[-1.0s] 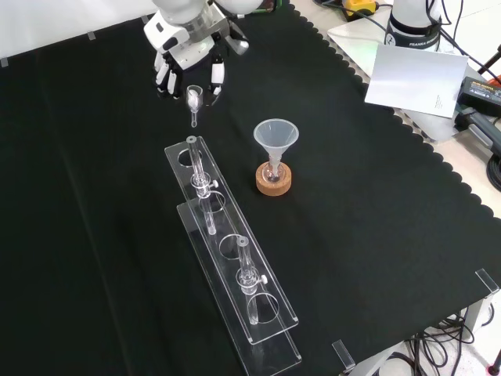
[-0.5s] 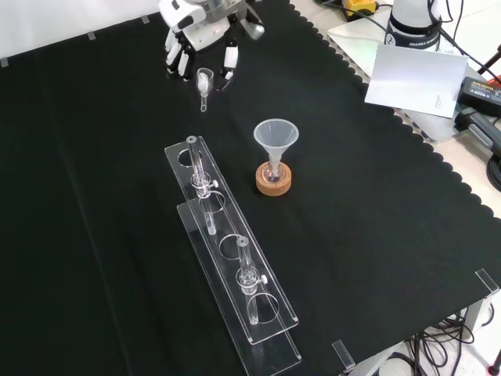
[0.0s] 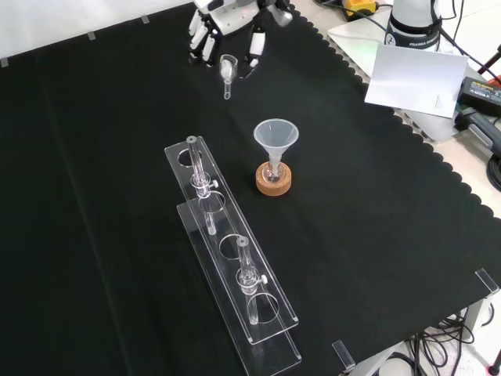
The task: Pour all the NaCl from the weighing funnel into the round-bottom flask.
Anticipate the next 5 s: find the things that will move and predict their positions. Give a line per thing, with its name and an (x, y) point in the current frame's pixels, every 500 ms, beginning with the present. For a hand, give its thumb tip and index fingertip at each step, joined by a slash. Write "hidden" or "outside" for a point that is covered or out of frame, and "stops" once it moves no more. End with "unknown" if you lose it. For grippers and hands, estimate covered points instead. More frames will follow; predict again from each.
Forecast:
glass weighing funnel: (228, 74) (258, 75) (274, 83) (272, 91) (270, 95) (272, 94) (274, 85) (273, 96) stops
five-fingered robot hand: (242, 76)/(210, 65) (273, 77)/(241, 67) (288, 84)/(256, 76) (286, 91)/(254, 86) (284, 94)/(252, 91) (287, 93)/(253, 91) (289, 84)/(256, 79) (288, 94)/(255, 92) (287, 96)/(255, 96) stops

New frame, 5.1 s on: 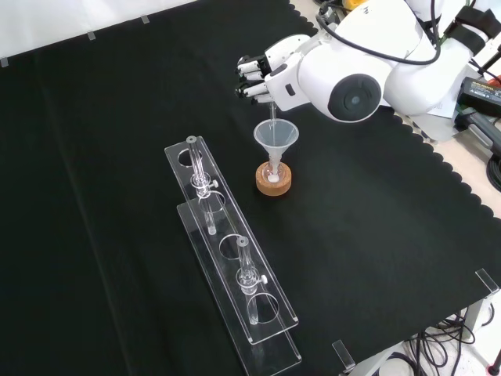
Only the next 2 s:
five-fingered robot hand: (287, 94)/(254, 100) (288, 95)/(256, 104) (287, 94)/(256, 103) (285, 90)/(254, 97) (283, 86)/(251, 90)

